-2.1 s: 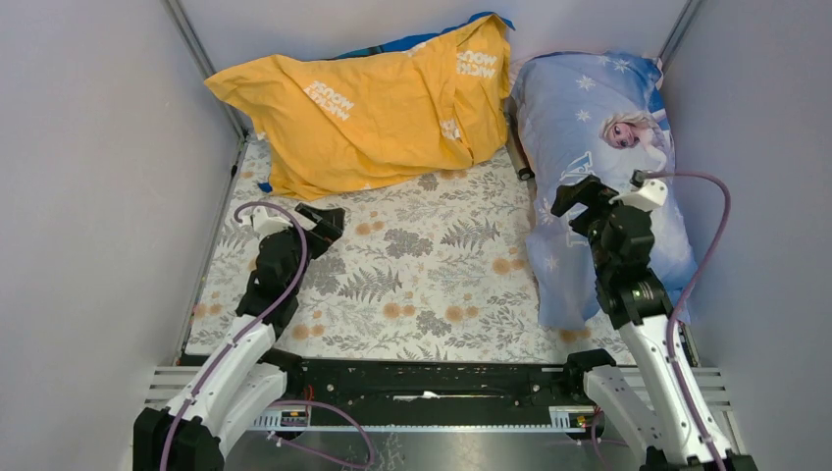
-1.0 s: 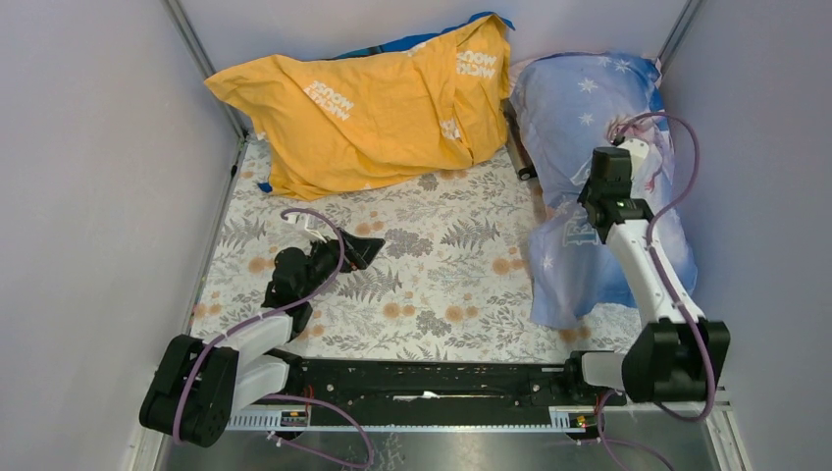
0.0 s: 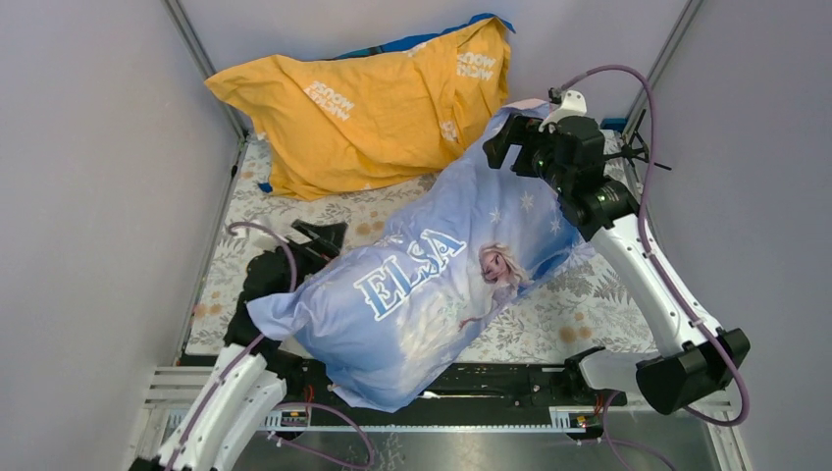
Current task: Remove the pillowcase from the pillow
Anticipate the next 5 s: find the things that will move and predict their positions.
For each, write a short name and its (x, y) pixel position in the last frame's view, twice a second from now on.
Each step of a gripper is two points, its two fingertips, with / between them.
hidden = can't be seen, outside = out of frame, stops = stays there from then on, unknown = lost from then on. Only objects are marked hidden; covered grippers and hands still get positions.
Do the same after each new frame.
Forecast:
pink and blue Elsa pillowcase: (426, 264) (429, 260) (429, 259) (432, 248) (429, 234) (414, 229) (416, 243) (412, 244) (385, 247) (383, 247) (391, 245)
robot's left gripper: (323, 239)/(345, 223) (323, 238)/(351, 220) (290, 258)/(322, 232) (334, 256)/(336, 255) (333, 150)/(335, 149) (287, 263)/(315, 240) (277, 225)/(306, 205) (320, 259)/(350, 243) (281, 260)/(312, 235) (302, 234)/(333, 221) (328, 272)/(354, 253)
robot's right gripper: (485, 145)/(521, 149) (488, 171)/(520, 181) (503, 174)/(503, 174) (514, 175)/(514, 175) (517, 114)/(517, 114) (529, 216)/(551, 234) (549, 167)/(582, 183) (481, 201)/(511, 208) (451, 215)/(484, 207) (490, 202)/(525, 206) (484, 226)/(486, 226)

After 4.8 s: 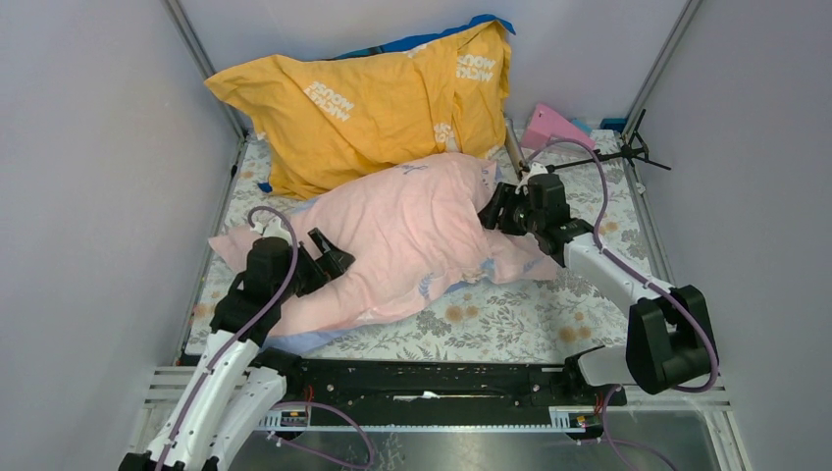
pink and blue Elsa pillowcase: (383, 247) (405, 239) (403, 245) (400, 245) (399, 245) (399, 245) (396, 245) (388, 245) stops
robot's left gripper: (324, 274)/(353, 257) (336, 248)/(357, 230) (301, 215)/(324, 188) (331, 211)/(356, 193) (423, 223)/(458, 227) (455, 216)/(490, 226) (446, 216)/(463, 220) (382, 216)/(395, 216) (396, 227)/(408, 228) stops
robot's right gripper: (476, 217)/(493, 220) (498, 236)/(498, 236) (481, 257)/(502, 261) (499, 234)/(529, 245) (490, 245)/(520, 251) (497, 263)/(503, 265) (507, 262)/(507, 262) (511, 262)/(522, 265) (484, 219)/(511, 221) (475, 240)/(502, 240) (509, 261)/(510, 261)

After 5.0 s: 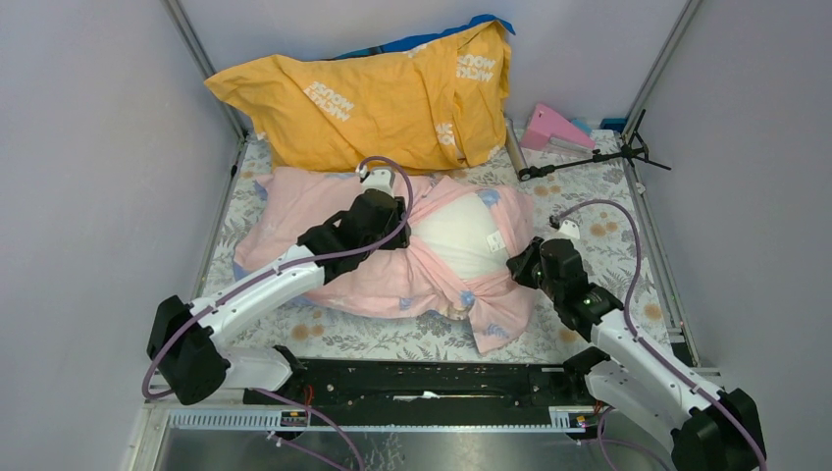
pink and blue Elsa pillowcase: (387, 248) (389, 249) (391, 250) (389, 249) (378, 243) (370, 242) (365, 247) (365, 250) (365, 250) (359, 244) (358, 245)
white pillow: (398, 242) (399, 242) (399, 243) (397, 242) (387, 238) (378, 236) (371, 241) (369, 245) (368, 245) (363, 238) (363, 239)
robot's left gripper: (392, 229)/(408, 229) (418, 225)/(450, 235) (474, 239)/(505, 260) (458, 247)/(472, 253) (437, 234)/(438, 235) (406, 225)/(407, 225) (411, 230)/(412, 231) (422, 240)/(423, 241) (417, 243)/(418, 244) (391, 234)/(392, 234) (406, 229)/(406, 229)
robot's right gripper: (510, 261)/(510, 261) (506, 262)/(506, 262) (506, 266)/(506, 266) (507, 269)/(507, 269) (505, 280)/(505, 280) (488, 273)/(489, 274) (482, 268)/(503, 267) (466, 267)/(490, 264) (469, 285)/(498, 289) (477, 264)/(505, 272) (467, 264)/(496, 268)

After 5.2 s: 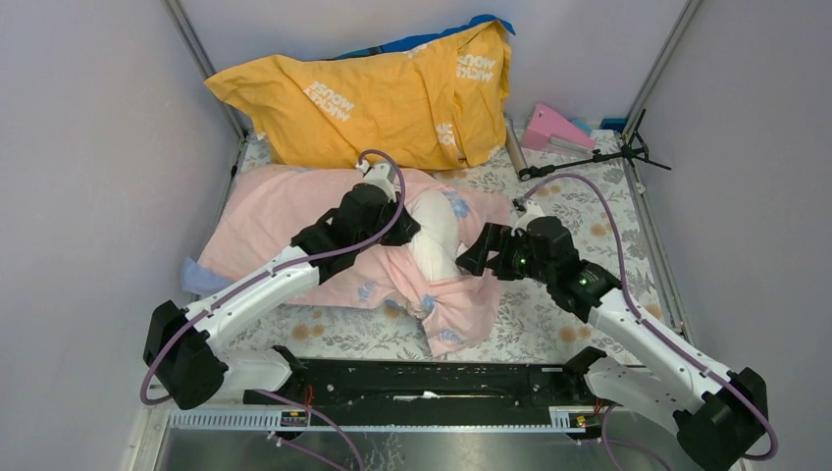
pink and blue Elsa pillowcase: (358, 246) (356, 239) (351, 235) (350, 239) (350, 254) (341, 261) (342, 262) (343, 265) (335, 268) (339, 276) (342, 278)
white pillow: (363, 239) (361, 234) (358, 229) (358, 235) (357, 251) (354, 259) (357, 260) (363, 261) (358, 264) (363, 273) (366, 276)
robot's left gripper: (417, 225)/(418, 225) (411, 207)/(412, 207) (397, 203)/(398, 203) (395, 206)/(396, 206) (404, 231)/(405, 232) (407, 240)/(408, 240) (389, 241)/(390, 241) (379, 236)/(380, 237) (400, 241)/(401, 242) (453, 251)/(482, 272) (430, 236)/(463, 252)
robot's right gripper: (457, 260)/(485, 263) (453, 299)/(480, 306) (454, 288)/(481, 294) (458, 282)/(483, 283) (482, 244)/(514, 237) (455, 230)/(489, 223) (491, 224)/(523, 233) (492, 222)/(522, 230) (480, 234)/(506, 237) (480, 250)/(505, 257) (474, 269)/(497, 277)

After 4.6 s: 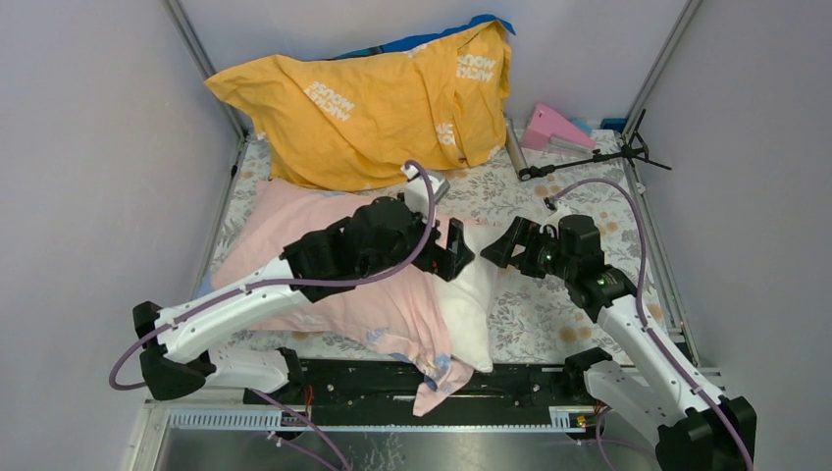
pink and blue Elsa pillowcase: (342, 278) (342, 278) (371, 275) (394, 274) (395, 274) (400, 272) (404, 271) (404, 271) (399, 268) (384, 267) (377, 267)
white pillow: (365, 276) (366, 276) (395, 273) (417, 271) (419, 272) (425, 270) (429, 269) (430, 269) (428, 267) stops
robot's left gripper: (440, 236)/(473, 255) (436, 243)/(463, 257) (381, 236)/(383, 236) (350, 237)/(377, 231) (403, 243)/(411, 243) (348, 230)/(348, 230) (311, 234)/(319, 229) (382, 234)/(413, 234) (418, 231)/(421, 232) (350, 221)/(350, 221) (337, 223)/(338, 222)
robot's right gripper: (482, 252)/(508, 259) (472, 272)/(493, 279) (505, 255)/(505, 255) (537, 253)/(537, 253) (537, 256)/(537, 256) (543, 253)/(543, 253) (560, 255)/(560, 255) (552, 253)/(552, 253) (549, 252)/(549, 252) (549, 249)/(549, 249) (550, 244)/(550, 244)

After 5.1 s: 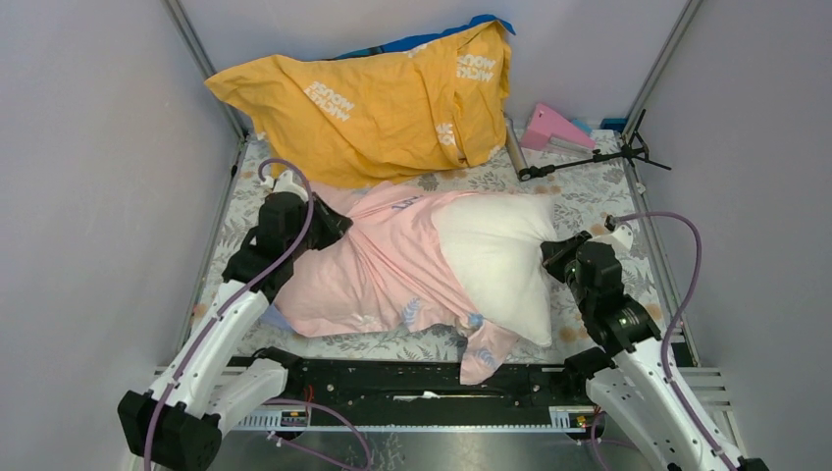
pink and blue Elsa pillowcase: (377, 267) (382, 263) (376, 262) (376, 261) (370, 242) (359, 236) (351, 227) (357, 225) (358, 225) (366, 240) (370, 258)
white pillow: (428, 263) (426, 255) (424, 254) (425, 255) (426, 242) (422, 240) (422, 236) (427, 242) (428, 242) (440, 253) (449, 265)
robot's left gripper: (345, 222)/(349, 220) (424, 259)/(456, 271) (473, 332)/(507, 349) (476, 334)/(497, 340) (433, 294)/(434, 294) (333, 261)/(334, 261) (351, 257)/(352, 257) (370, 258)/(371, 258) (369, 258)/(370, 258) (356, 259)/(358, 259) (322, 259)/(323, 258)
robot's right gripper: (546, 243)/(546, 243) (532, 229)/(532, 229) (533, 228)/(533, 228) (536, 231)/(536, 231) (552, 228)/(552, 228) (554, 228)/(554, 228) (541, 224)/(546, 226) (494, 199)/(526, 200) (457, 254)/(493, 239) (495, 244)/(495, 244) (537, 239)/(537, 239)

